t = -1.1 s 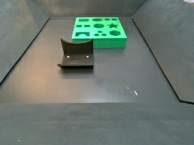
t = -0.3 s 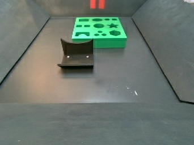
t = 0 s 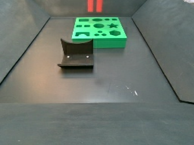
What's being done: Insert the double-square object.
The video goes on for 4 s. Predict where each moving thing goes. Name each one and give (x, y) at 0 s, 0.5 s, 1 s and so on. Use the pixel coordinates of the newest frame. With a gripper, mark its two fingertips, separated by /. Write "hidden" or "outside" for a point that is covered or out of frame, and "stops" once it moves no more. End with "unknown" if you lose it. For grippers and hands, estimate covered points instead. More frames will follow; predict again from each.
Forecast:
red double-square peg: (95, 1) (90, 2) (85, 6) (80, 10) (81, 10) (82, 10) (83, 13) (84, 15) (84, 17)
robot gripper: outside outside outside (71, 2)/(88, 2) (72, 2)/(89, 2) (73, 2)/(90, 2) (74, 6)/(91, 6) (75, 9)/(92, 9) (75, 11)/(92, 11)

